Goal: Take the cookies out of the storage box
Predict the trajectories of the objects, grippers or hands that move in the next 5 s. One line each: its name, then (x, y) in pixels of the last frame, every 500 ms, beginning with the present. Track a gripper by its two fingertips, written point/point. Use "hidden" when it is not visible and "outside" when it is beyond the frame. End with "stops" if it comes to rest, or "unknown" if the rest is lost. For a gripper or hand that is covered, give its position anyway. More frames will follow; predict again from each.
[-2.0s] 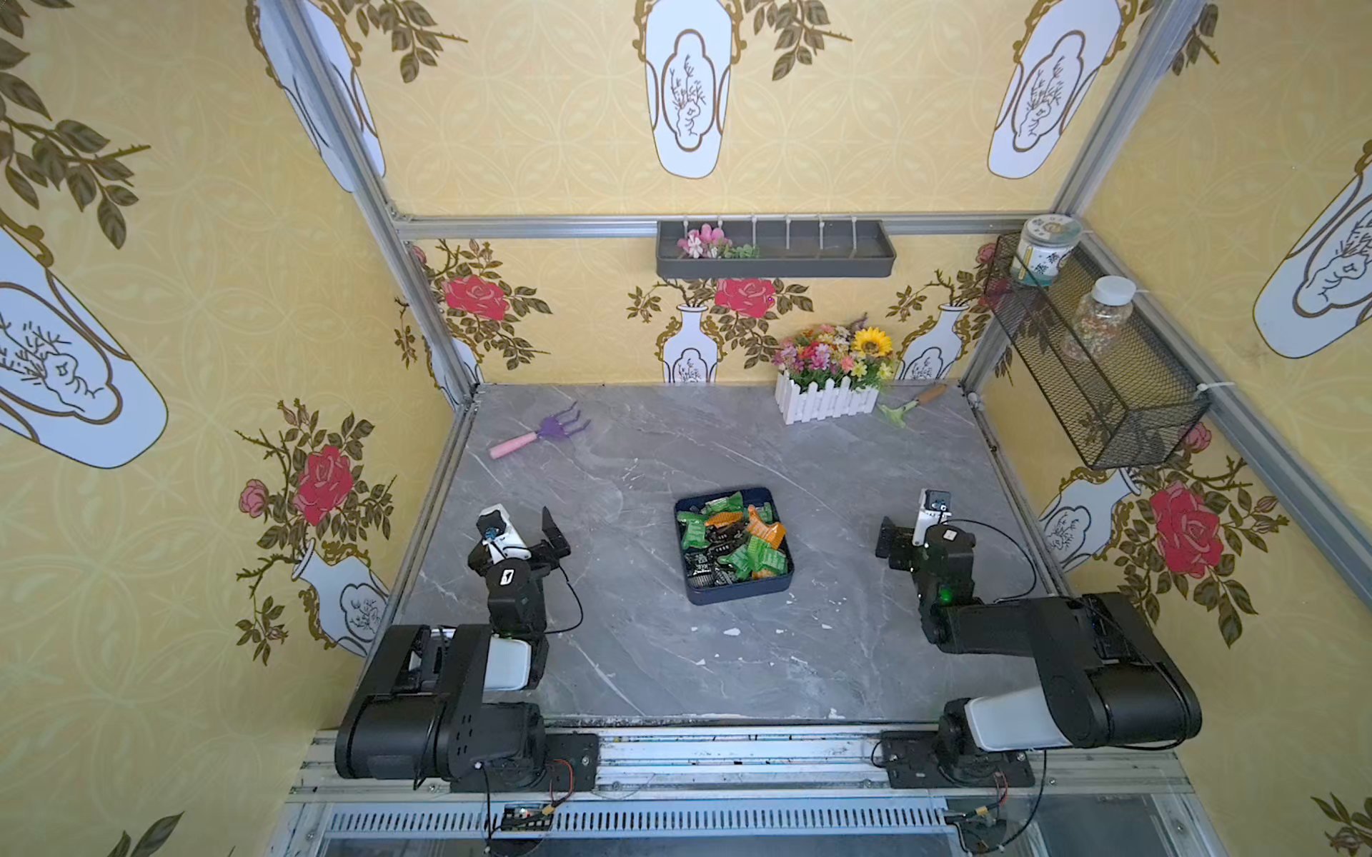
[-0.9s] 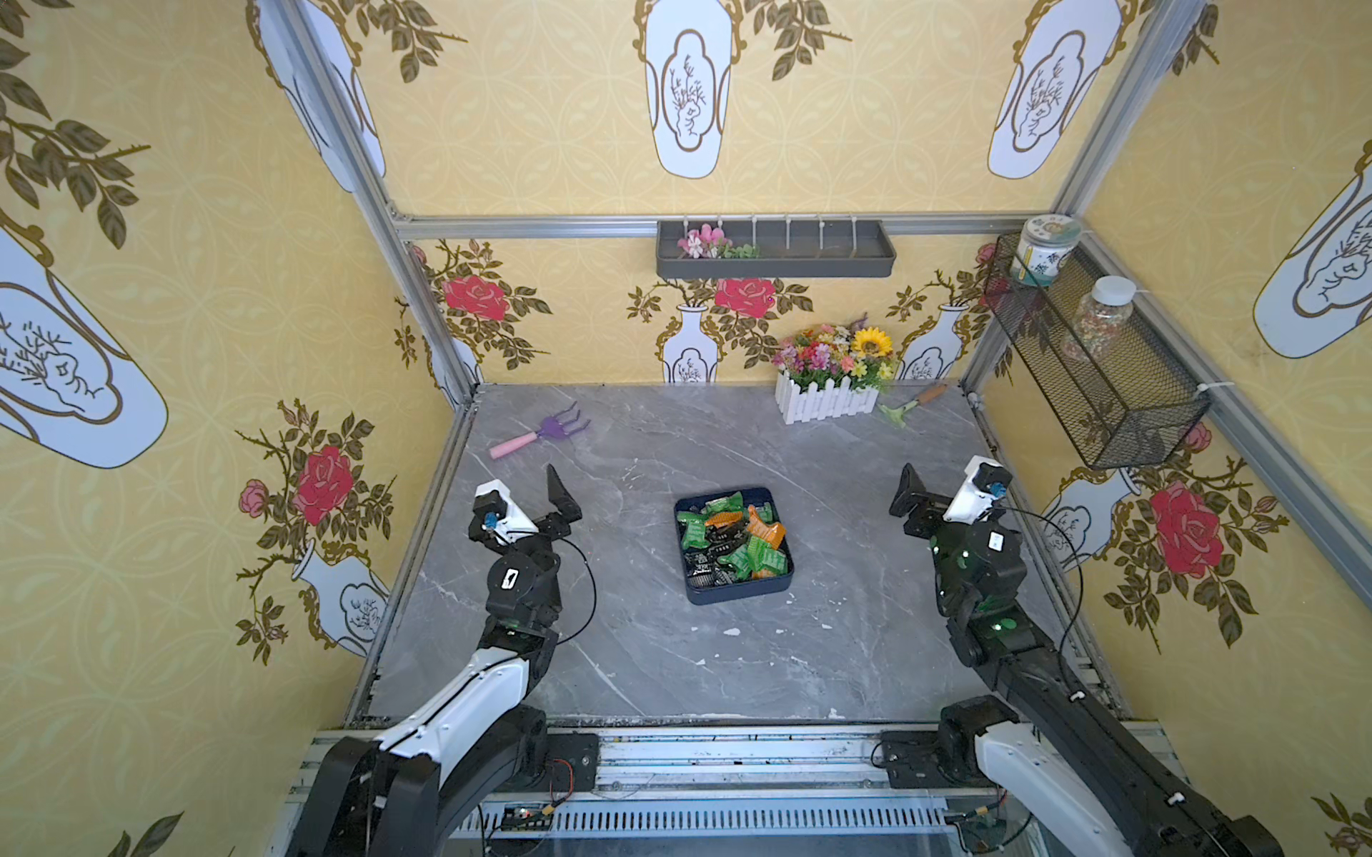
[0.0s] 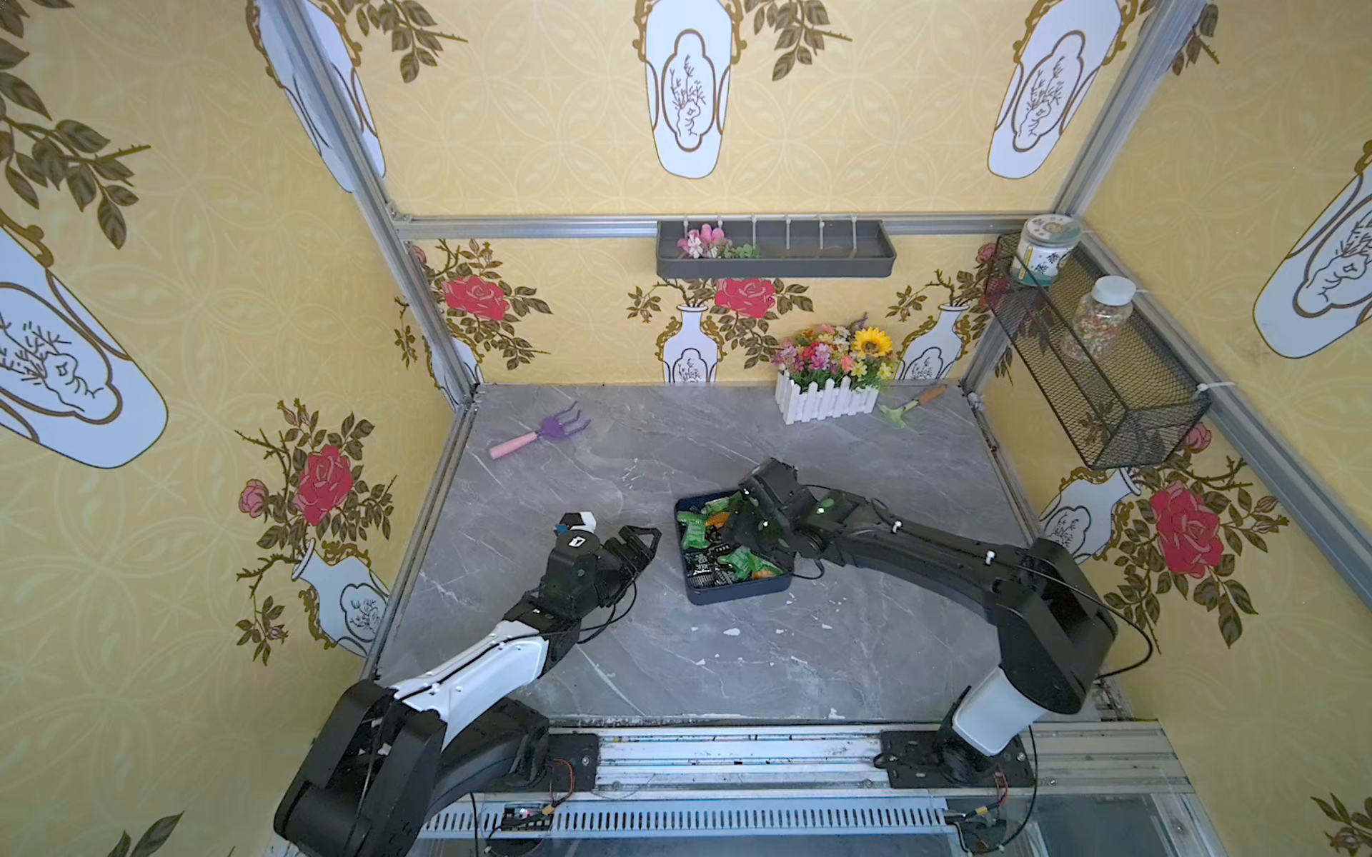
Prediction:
dark blue storage box: (733, 544) (733, 544) (733, 544) (733, 544) (733, 544) (733, 544) (725, 539) (707, 521) (699, 510) stops
black cookie packet with white print: (725, 542) (725, 542) (725, 542) (726, 540) (752, 542) (783, 546) (782, 538) (763, 537) (717, 590) (688, 630) (688, 630)
black packet with cookie picture: (701, 566) (701, 566) (701, 566) (701, 566) (703, 564) (705, 562) (698, 556) (690, 527) (686, 512) stops
green cookie packet: (692, 529) (692, 529) (692, 529) (692, 529) (693, 529) (694, 529) (686, 524) hidden hidden (667, 493) (667, 493)
orange cookie packet: (725, 518) (725, 518) (725, 518) (725, 518) (725, 518) (725, 518) (716, 515) (707, 499) (699, 488) stops
green cookie packet: (746, 557) (746, 557) (746, 557) (746, 557) (746, 557) (746, 557) (737, 552) (720, 533) (714, 521) hidden (714, 521)
green cookie packet: (767, 561) hidden hidden (767, 561) (766, 561) (764, 561) (756, 554) (736, 539) (731, 527) hidden hidden
robot's left gripper: (637, 563)/(659, 533) (657, 563)/(677, 537) (660, 560)/(679, 536) (662, 560)/(682, 536) (671, 556)/(691, 534) (677, 559)/(695, 548) (671, 553)/(676, 552) (653, 524)/(655, 523) (646, 497)/(667, 494) (637, 540)/(657, 530) (654, 529)/(677, 516)
robot's right gripper: (724, 529)/(761, 545) (723, 540)/(750, 562) (731, 539)/(740, 548) (735, 540)/(741, 546) (751, 541)/(757, 545) (798, 540)/(805, 543) (790, 531)/(796, 533) (768, 526)/(775, 528) (718, 588)/(724, 587) (686, 624)/(709, 612) (716, 571)/(749, 562)

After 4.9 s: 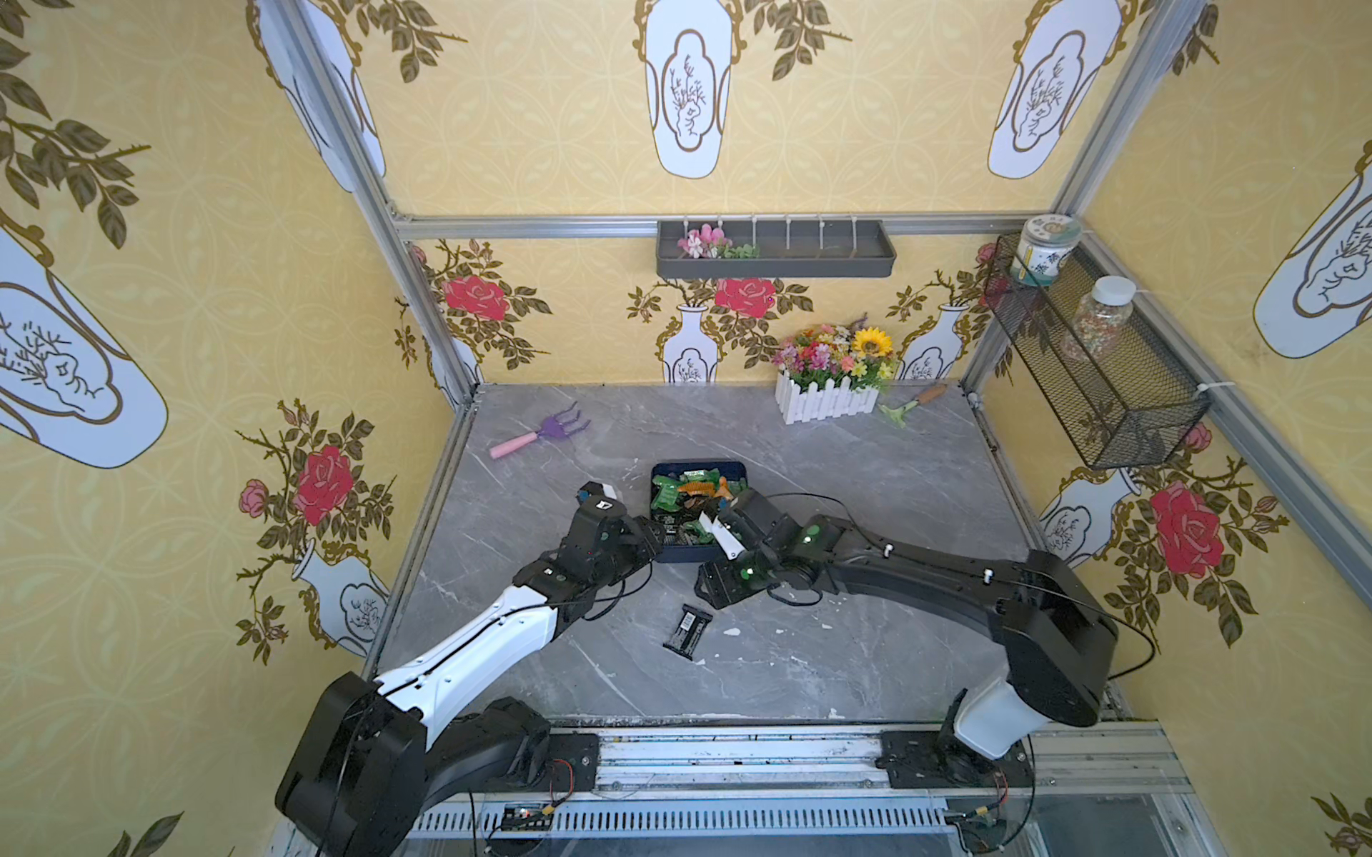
black packet with cookie picture: (686, 512) hidden hidden hidden hidden hidden hidden (652, 617) stops
robot's left gripper: (647, 541)/(664, 529) (679, 506)/(707, 498) (694, 499)/(720, 500) (705, 503)/(707, 504) (696, 480)/(697, 480) (662, 553)/(664, 553) (661, 604)/(663, 603) (667, 580)/(687, 570) (617, 535)/(632, 518) stops
robot's right gripper: (698, 590)/(730, 576) (767, 542)/(801, 545) (773, 544)/(808, 549) (777, 543)/(813, 549) (776, 543)/(811, 549) (774, 543)/(809, 549) (770, 538)/(803, 544) (743, 539)/(776, 539) (677, 513)/(706, 509) (673, 505)/(700, 514) (662, 492)/(683, 510)

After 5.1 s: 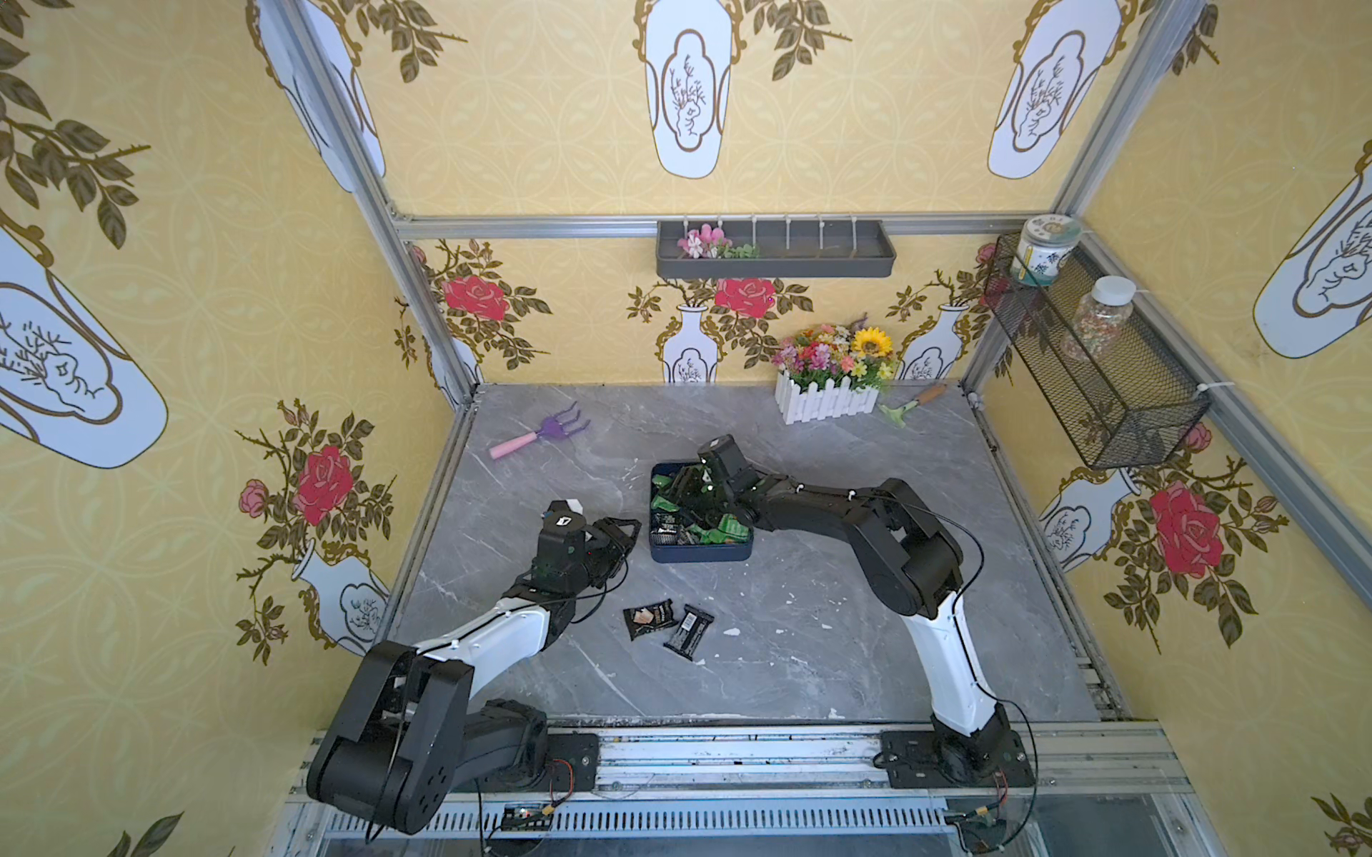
green cookie packet: (667, 493) (667, 493) (668, 493) (677, 499) (711, 534) (748, 623) (741, 625) stops
robot's left gripper: (629, 539)/(639, 524) (635, 546)/(643, 532) (632, 542)/(641, 528) (628, 535)/(637, 521) (626, 537)/(636, 521) (627, 535)/(637, 519) (626, 534)/(637, 518) (653, 498)/(673, 489) (669, 484)/(695, 483) (689, 483)/(710, 491) (691, 485)/(699, 489)
robot's right gripper: (660, 492)/(680, 509) (661, 494)/(671, 503) (665, 498)/(671, 503) (666, 491)/(671, 496) (708, 555)/(716, 557) (750, 631)/(758, 634) (727, 607)/(758, 617) (744, 529)/(774, 538) (755, 533)/(784, 543) (766, 532)/(794, 543) (771, 529)/(800, 540)

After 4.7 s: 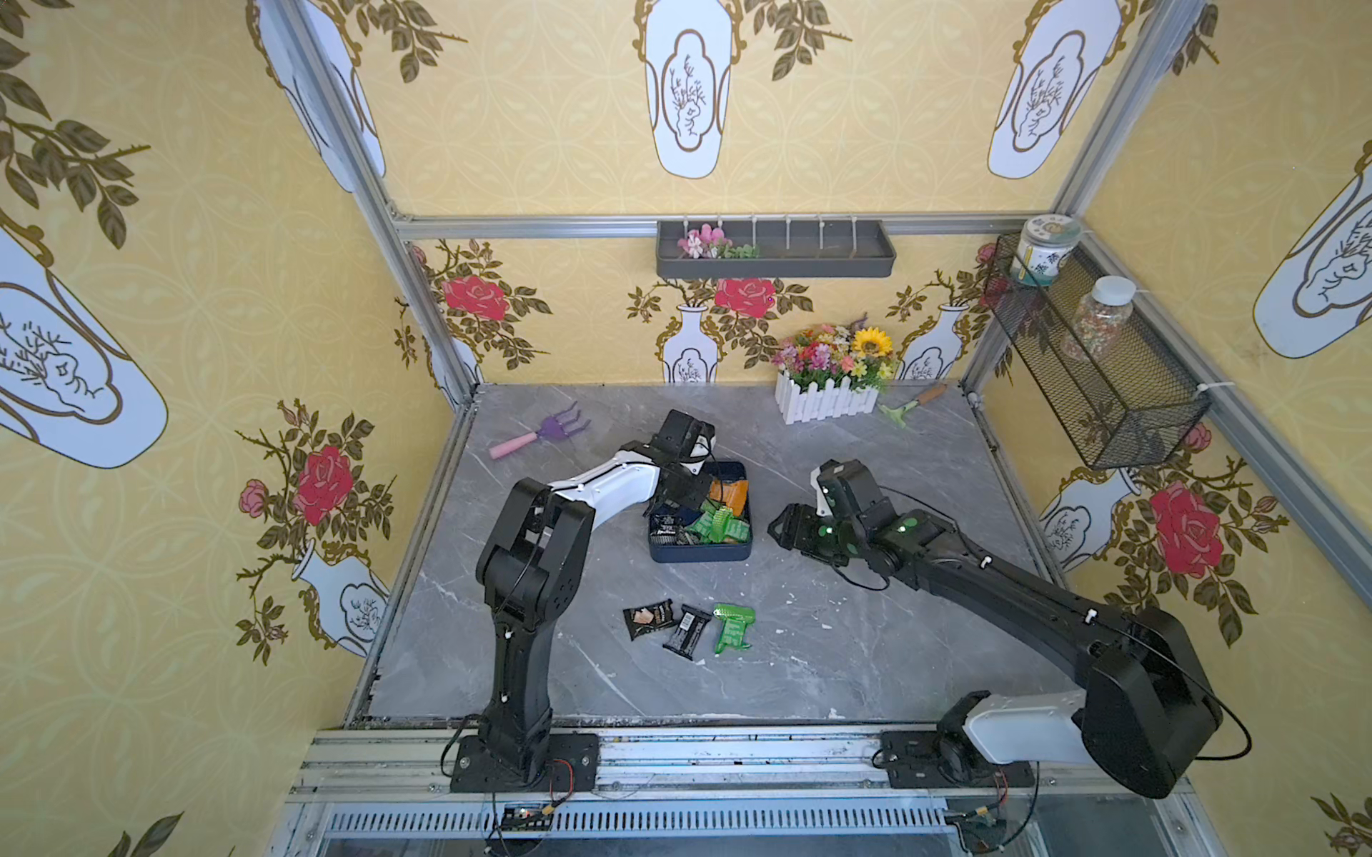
orange cookie packet: (699, 488) (699, 482) (699, 476) hidden hidden hidden hidden (765, 583) stops
robot's left gripper: (687, 486)/(705, 494) (692, 484)/(693, 485) (694, 469)/(696, 470) (741, 559)/(743, 561) (765, 578)/(766, 579) (771, 559)/(791, 580) (641, 508)/(660, 502) (622, 538)/(633, 520) (641, 538)/(647, 525) stops
robot's right gripper: (770, 529)/(798, 540) (773, 530)/(802, 541) (781, 531)/(810, 542) (815, 535)/(846, 549) (840, 541)/(872, 558) (838, 533)/(871, 549) (738, 514)/(771, 517) (660, 508)/(687, 501) (662, 532)/(683, 526) (672, 536)/(679, 533) (689, 509)/(690, 509)

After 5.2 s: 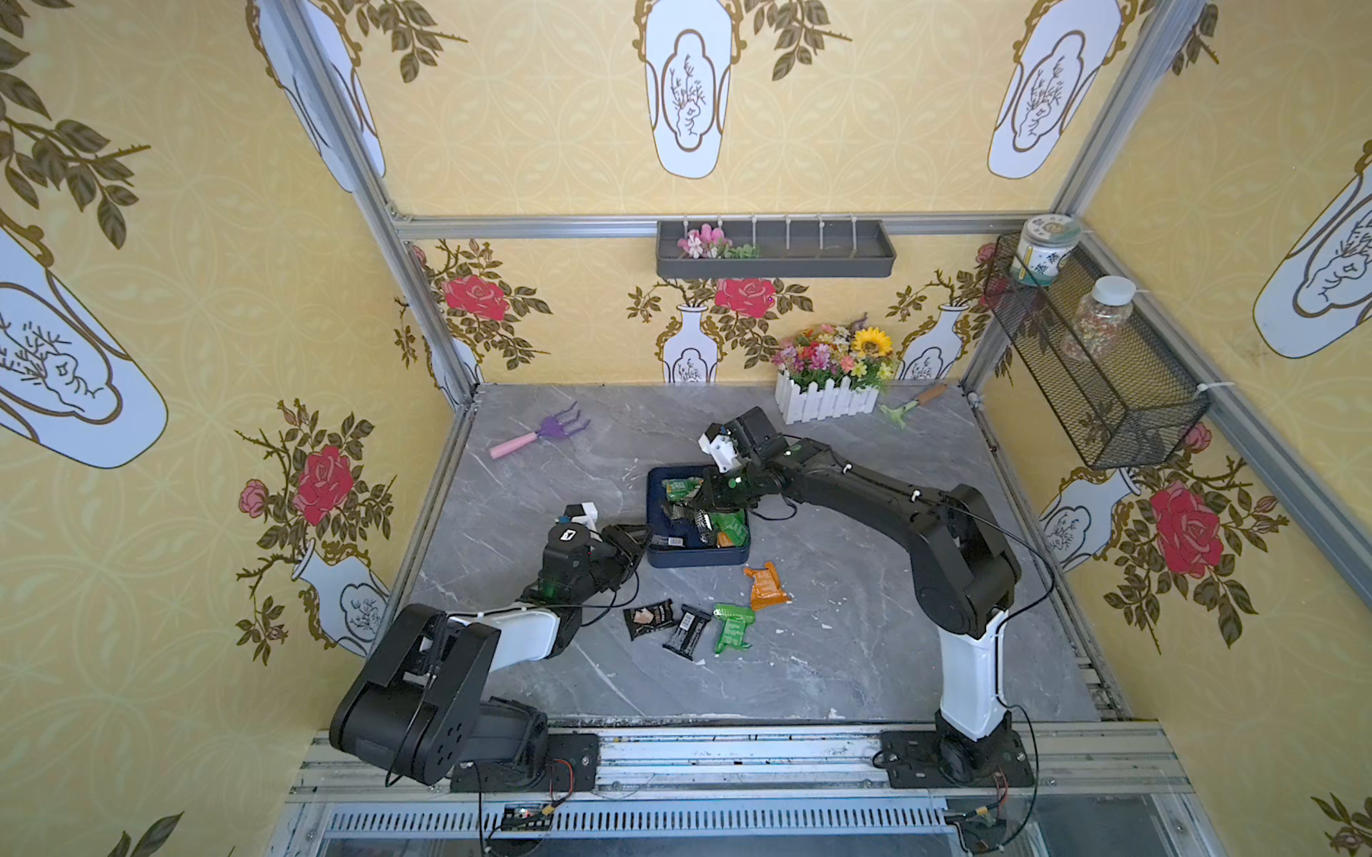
green cookie packet: (727, 523) (733, 523) (733, 521) (731, 520) (729, 518) (729, 516) (734, 514) (775, 516) (801, 549) (796, 559) (793, 561)
robot's right gripper: (693, 504)/(694, 504) (706, 502)/(709, 503) (700, 497)/(719, 501) (694, 482)/(720, 483) (722, 502)/(749, 500) (730, 514)/(748, 511) (737, 508)/(738, 508) (747, 486)/(749, 485) (798, 538)/(800, 538) (758, 520)/(782, 516) (710, 506)/(741, 518)

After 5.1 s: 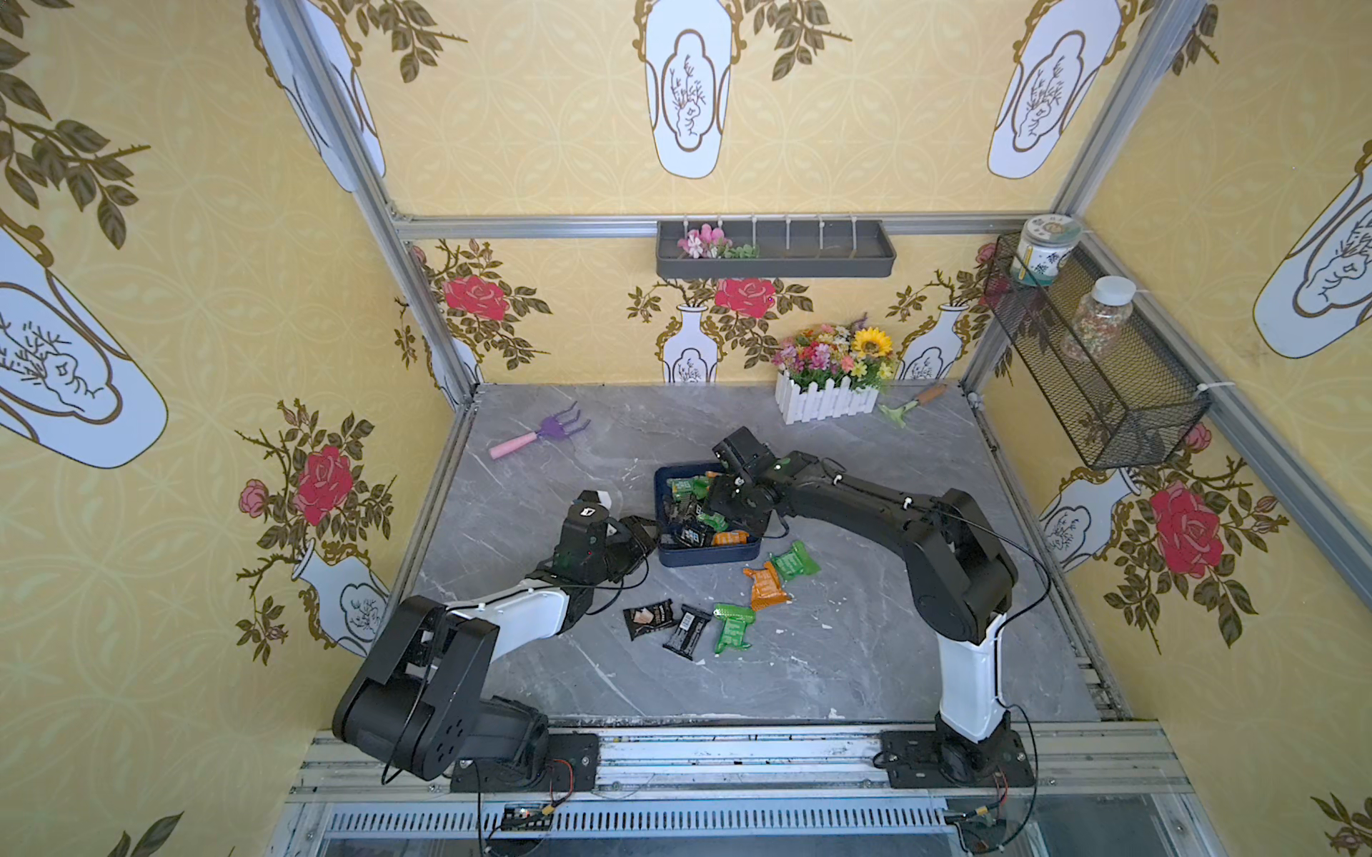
green cookie packet: (725, 514) hidden hidden (722, 497) (791, 508) (782, 529) stops
robot's left gripper: (652, 539)/(663, 526) (653, 540)/(663, 527) (653, 537)/(664, 525) (652, 533)/(663, 521) (649, 531)/(661, 519) (645, 530)/(658, 517) (652, 514)/(672, 500) (689, 514)/(717, 507) (676, 508)/(709, 509) stops
robot's right gripper: (707, 507)/(738, 521) (708, 511)/(734, 525) (714, 514)/(729, 521) (715, 500)/(733, 507) (784, 507)/(802, 515) (771, 529)/(787, 537) (774, 513)/(804, 528) stops

